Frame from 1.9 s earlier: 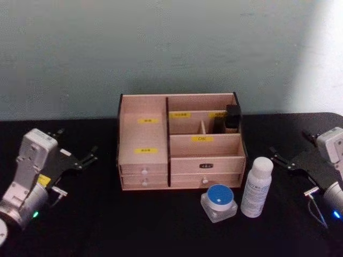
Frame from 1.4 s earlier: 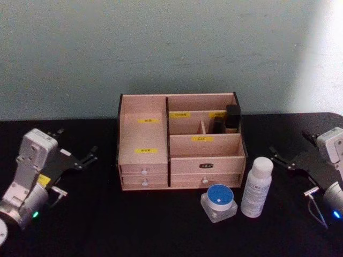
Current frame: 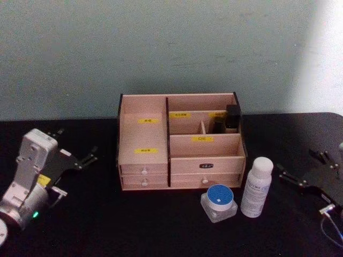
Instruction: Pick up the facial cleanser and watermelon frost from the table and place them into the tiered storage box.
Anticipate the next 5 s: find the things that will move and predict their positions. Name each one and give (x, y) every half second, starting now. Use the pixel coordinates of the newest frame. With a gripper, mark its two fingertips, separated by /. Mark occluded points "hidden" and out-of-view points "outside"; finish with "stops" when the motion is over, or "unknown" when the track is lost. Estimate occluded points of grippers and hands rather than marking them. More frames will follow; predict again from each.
white cleanser bottle: (257, 188) (257, 188) (257, 188) (257, 188) (257, 188) (257, 188) (257, 188) (256, 188) (258, 186) (249, 156) (239, 126)
robot's right gripper: (280, 164)/(311, 147) (283, 182)/(312, 163) (272, 190)/(297, 169) (258, 188)/(283, 167) (248, 188)/(271, 167) (246, 188)/(269, 168) (247, 187)/(268, 169) (250, 183)/(264, 171) (253, 180)/(267, 168) (259, 157)/(273, 143) (242, 116)/(257, 103)

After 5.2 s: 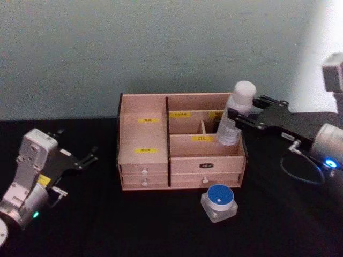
white cleanser bottle: (235, 114) (217, 104) (206, 99) (201, 99) (198, 101) (195, 104) (193, 109) (193, 114) (193, 117) stops
robot's right gripper: (231, 108)/(245, 96) (210, 97)/(224, 86) (199, 93)/(213, 83) (195, 90)/(209, 80) (191, 94)/(204, 85) (188, 96)/(201, 87) (186, 102)/(199, 92) (186, 109)/(199, 100) (186, 113)/(199, 104) (186, 113)/(200, 103) (183, 116)/(204, 101)

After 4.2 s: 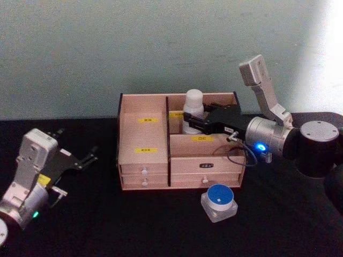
robot's right gripper: (186, 113)/(199, 104) (184, 115)/(202, 102) (183, 116)/(204, 101) (193, 107)/(216, 90) (210, 142)/(231, 120) (217, 185)/(236, 159) (218, 203)/(236, 177) (216, 205)/(234, 180) (213, 206)/(231, 181) (211, 206)/(229, 182) (210, 205)/(228, 181)

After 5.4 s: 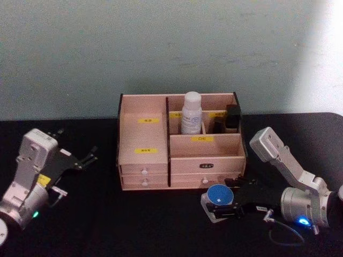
clear jar with blue lid: (219, 203) (219, 203) (219, 203) (220, 203) (217, 196) (211, 182) (193, 155) (174, 127) (158, 120) (147, 119) (146, 124)
robot's right gripper: (209, 204)/(226, 180) (209, 204)/(227, 180) (210, 202)/(225, 182) (211, 200)/(224, 183) (212, 195)/(225, 178) (205, 180)/(217, 161) (186, 152)/(199, 134) (166, 124)/(180, 108) (150, 116)/(164, 101) (139, 115)/(153, 100) (137, 120)/(151, 106)

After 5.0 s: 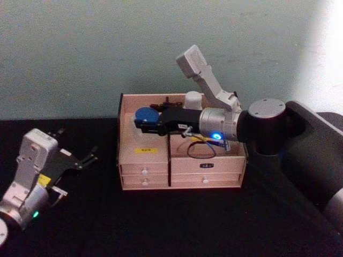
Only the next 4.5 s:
robot's right gripper: (137, 120)/(151, 106) (139, 123)/(153, 109) (138, 124)/(154, 108) (136, 126)/(156, 107) (140, 106)/(161, 88) (184, 78)/(210, 62) (246, 81)/(278, 72) (262, 107)/(294, 101) (260, 123)/(292, 117) (260, 123)/(291, 117)

